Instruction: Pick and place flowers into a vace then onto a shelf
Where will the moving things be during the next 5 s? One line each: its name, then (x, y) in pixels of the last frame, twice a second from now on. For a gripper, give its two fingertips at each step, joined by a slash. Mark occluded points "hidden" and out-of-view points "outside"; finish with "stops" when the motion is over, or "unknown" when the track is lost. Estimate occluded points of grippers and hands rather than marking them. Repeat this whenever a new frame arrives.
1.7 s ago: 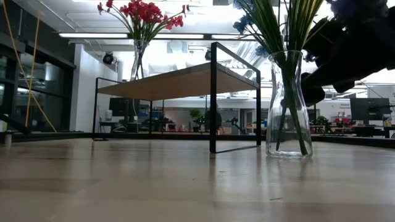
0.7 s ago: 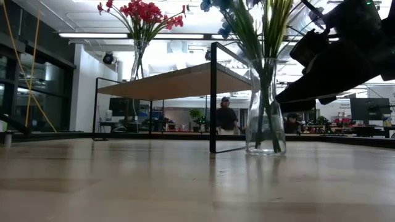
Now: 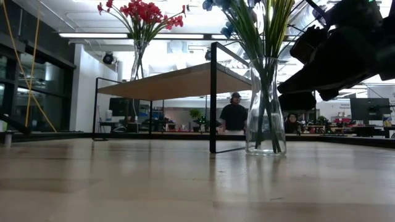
glass vase with blue flowers: (265, 106) (265, 106) (263, 106) (253, 106) (247, 106) (243, 107) (243, 107) (242, 106) (259, 75) (276, 44) (290, 20)
robot's right gripper: (276, 91)/(263, 108) (271, 90)/(261, 106) (268, 90)/(259, 106) (258, 98)/(248, 112) (244, 90)/(236, 106) (240, 84)/(234, 101) (239, 86)/(235, 101) (238, 89)/(236, 98) (243, 87)/(240, 95) (268, 41)/(263, 54) outside

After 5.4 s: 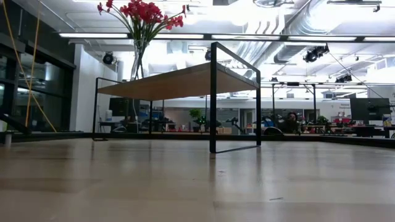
glass vase with blue flowers: hidden (246, 2) (210, 10) (200, 31) (202, 38) (201, 40) (200, 43) (202, 43) stops
robot's right gripper: outside outside outside/(210, 6) (198, 15)/(200, 23) (201, 24)/(203, 30) (198, 33)/(201, 39) (198, 35)/(201, 41) (200, 39)/(204, 45) (203, 42)/(206, 49) (204, 45)/(208, 54) (206, 45)/(210, 54)

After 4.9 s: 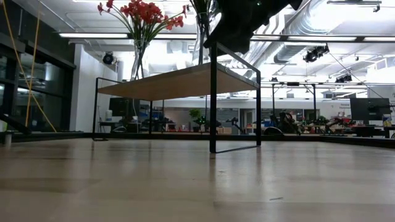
robot's left gripper: outside outside outside outside outside outside outside outside (95, 10)/outside (98, 14)/outside (98, 18)/outside
robot's right gripper: (205, 47)/(210, 56) (217, 38)/(220, 48) (237, 32)/(240, 41) outside/(275, 5) outside outside outside outside outside/(340, 20) outside/(341, 13) outside/(337, 12)

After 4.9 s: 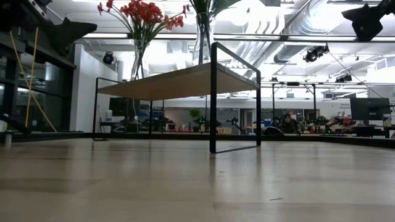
robot's left gripper: (98, 18)/outside (98, 19)/outside (100, 25)/outside (101, 25)/outside (105, 13)/outside (121, 22)/outside (104, 18)/outside (100, 25)/outside (100, 22)/outside (101, 34)/(85, 6) (101, 35)/(85, 8)
robot's right gripper: outside/(342, 12) (337, 9)/(322, 31) (326, 18)/(311, 40) (327, 20)/(311, 41) (332, 10)/(313, 33) (337, 6)/(315, 30) outside/(315, 23) outside/(320, 12) (335, 4)/(313, 27) (318, 27)/(305, 44) (319, 26)/(305, 46)

